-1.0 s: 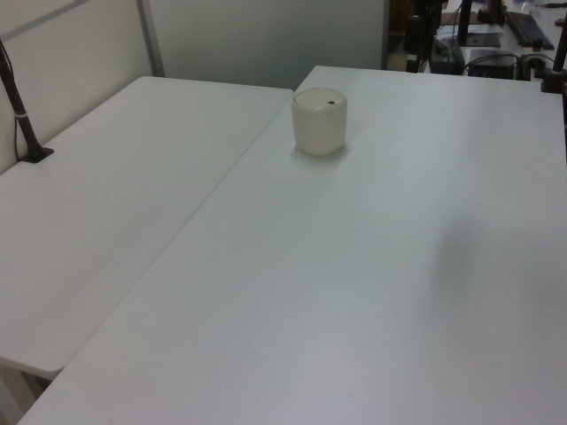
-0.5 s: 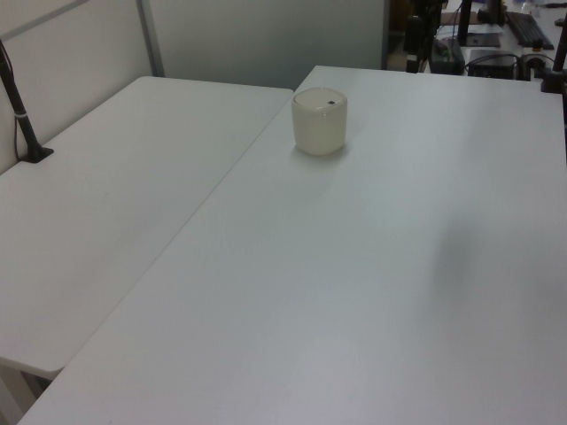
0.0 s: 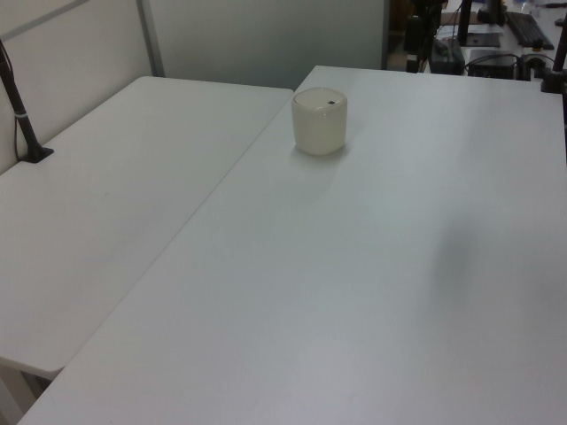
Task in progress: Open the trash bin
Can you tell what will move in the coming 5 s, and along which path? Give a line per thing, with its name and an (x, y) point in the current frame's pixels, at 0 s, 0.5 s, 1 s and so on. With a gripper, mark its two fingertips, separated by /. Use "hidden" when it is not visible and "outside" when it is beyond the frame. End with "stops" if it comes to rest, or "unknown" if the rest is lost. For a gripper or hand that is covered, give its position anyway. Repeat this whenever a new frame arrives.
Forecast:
small cream trash bin: (320, 120) (320, 120) (320, 120) (320, 120) (320, 120) (320, 120) (320, 120) (320, 120) (319, 120) (317, 109) (316, 108)
gripper: (425, 56)/(412, 72) (426, 55)/(413, 71) (413, 56)/(405, 64) (366, 58)/(364, 59) (338, 54)/(337, 54) (325, 81)/(325, 81) (323, 102)/(323, 102) (322, 101)/(322, 101) (323, 98)/(322, 98) (334, 54)/(334, 54) (369, 43)/(359, 45)

